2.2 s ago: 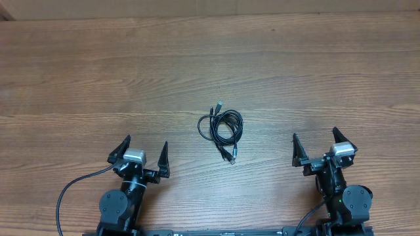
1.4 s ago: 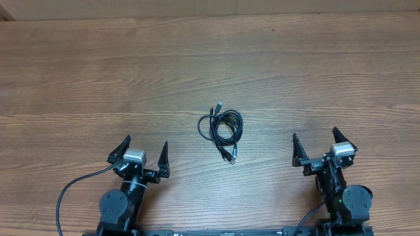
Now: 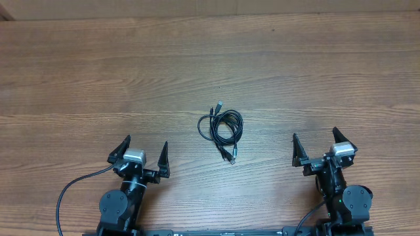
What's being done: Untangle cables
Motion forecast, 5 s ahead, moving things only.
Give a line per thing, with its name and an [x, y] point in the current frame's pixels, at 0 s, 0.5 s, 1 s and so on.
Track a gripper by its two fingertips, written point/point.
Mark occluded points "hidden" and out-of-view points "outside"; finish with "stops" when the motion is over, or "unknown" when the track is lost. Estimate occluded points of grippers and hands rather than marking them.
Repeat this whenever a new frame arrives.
robot's left gripper: [132, 136]/[166, 142] [132, 136]/[166, 142] [130, 139]/[165, 145] [130, 131]/[167, 140] [142, 115]/[176, 122] [155, 115]/[186, 120] [168, 120]/[197, 122] [192, 122]/[220, 127] [204, 130]/[223, 131] [207, 128]/[220, 129] [211, 129]/[219, 129]

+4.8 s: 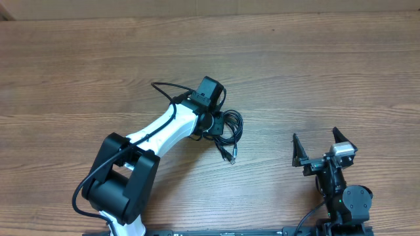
black cable bundle: [224, 129] [227, 131] [231, 124] [235, 109] [235, 99] [239, 95] [247, 98] [255, 103] [263, 110] [268, 112] [270, 109]
robot's left gripper: [210, 129]/[218, 129] [217, 131]/[218, 131] [221, 123]/[222, 123] [227, 98]/[227, 99] [223, 90]/[224, 90] [227, 86]/[228, 86] [231, 82]/[231, 83] [249, 91]/[249, 91] [261, 100]/[262, 100] [262, 101]/[262, 101] [261, 97]/[261, 97]
robot's right gripper: [297, 135]/[332, 129] [297, 135]/[332, 129] [297, 135]/[332, 129] [297, 135]/[332, 129] [302, 133]/[338, 129] [305, 129]/[343, 125] [307, 133]/[342, 128] [293, 115]/[324, 109] [275, 115]/[291, 108] [280, 112]/[286, 111] [283, 110]/[283, 110]

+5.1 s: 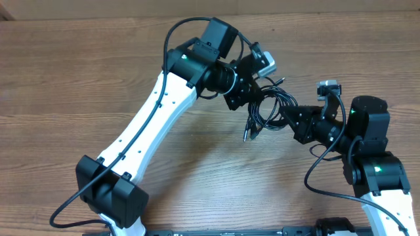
black cable bundle: [270, 108] [270, 106] [268, 105] [268, 103] [273, 97] [269, 88] [261, 85] [268, 96] [271, 95] [275, 93] [271, 81]
robot's left gripper: [261, 95]/[261, 95] [260, 92]/[260, 92] [258, 95]/[258, 95] [257, 91]/[257, 91] [263, 77]/[263, 77] [266, 56]/[266, 56] [255, 67]/[255, 67] [273, 81]/[273, 81] [278, 79]/[278, 79] [265, 71]/[265, 71] [243, 69]/[243, 69]
robot's right gripper: [283, 109]/[283, 109] [284, 107]/[284, 107] [285, 104]/[285, 104] [287, 101]/[287, 101] [291, 102]/[291, 102] [289, 107]/[297, 108] [286, 99]/[303, 94] [287, 105]/[300, 97] [290, 105]/[292, 103] [303, 102]/[303, 102] [326, 98]/[326, 98]

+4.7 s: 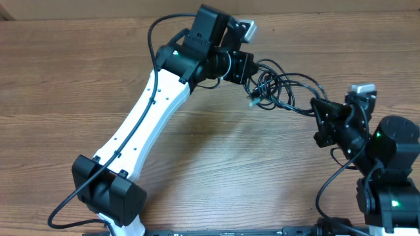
black cable bundle: [278, 88] [266, 77] [261, 88] [272, 93] [276, 98] [277, 91] [280, 88] [263, 79] [283, 85] [288, 88] [292, 92]
robot's left gripper: [254, 69]/[254, 69] [230, 63]/[230, 63] [248, 64]/[248, 64] [265, 70]/[265, 70] [271, 74]/[271, 74] [257, 65]/[257, 65] [252, 64]/[253, 64] [263, 56]/[263, 56] [278, 65]/[278, 65] [282, 67]/[282, 67] [287, 75]/[287, 75]
robot's right gripper: [315, 100]/[315, 100] [332, 100]/[332, 100] [310, 96]/[339, 98] [291, 102]/[319, 93] [297, 98]/[297, 98] [314, 95]/[314, 95] [329, 103]/[329, 103] [318, 99]/[345, 111] [305, 97]/[331, 100] [292, 103]/[315, 98] [292, 91]/[301, 88]

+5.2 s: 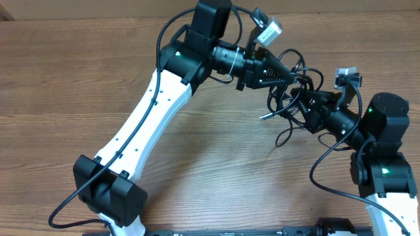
black cable bundle: [293, 93] [299, 93] [306, 93] [310, 93] [312, 93] [311, 94] [309, 96] [307, 96] [305, 97] stops
robot's left gripper: [292, 80]/[292, 80] [265, 60]/[281, 73] [279, 77]/[297, 101] [274, 67]/[297, 93] [285, 78]/[290, 83] [288, 81]/[297, 90] [288, 81]/[297, 90] [287, 82]/[296, 91] [285, 85]/[294, 93] [289, 88]/[289, 88] [284, 98]/[284, 98]
robot's right gripper: [294, 91]/[295, 91] [296, 93]/[296, 93] [311, 92]/[311, 92] [312, 92]/[312, 92] [314, 92]/[314, 92] [313, 92]/[313, 92] [309, 93]/[309, 93] [307, 94]/[307, 94] [304, 94]/[304, 94] [301, 93]/[301, 93] [305, 94]/[305, 94]

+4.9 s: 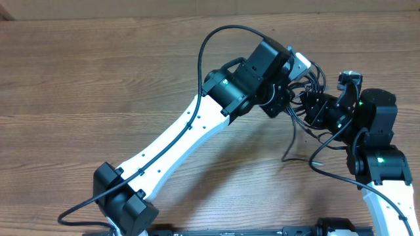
black cable bundle: [304, 99] [298, 100] [298, 99] [297, 98] [297, 98] [297, 99] [296, 99] [295, 100] [292, 99] [290, 101] [289, 96]
robot's left gripper: [285, 94]/[285, 94] [289, 102]/[289, 102] [266, 87]/[276, 98] [270, 90]/[282, 102] [272, 86]/[284, 98] [272, 85]/[283, 95] [277, 89]/[277, 89] [274, 97]/[274, 97] [274, 118]/[274, 118] [257, 106]/[257, 107] [249, 85]/[266, 100]
robot's right gripper: [304, 94]/[304, 94] [302, 96]/[302, 96] [297, 94]/[297, 94] [296, 93]/[296, 93] [295, 95]/[295, 95] [295, 95]/[296, 95] [294, 94]/[294, 94] [297, 94]/[297, 94] [295, 96]/[295, 96] [293, 95]/[293, 95] [292, 93]/[292, 93]

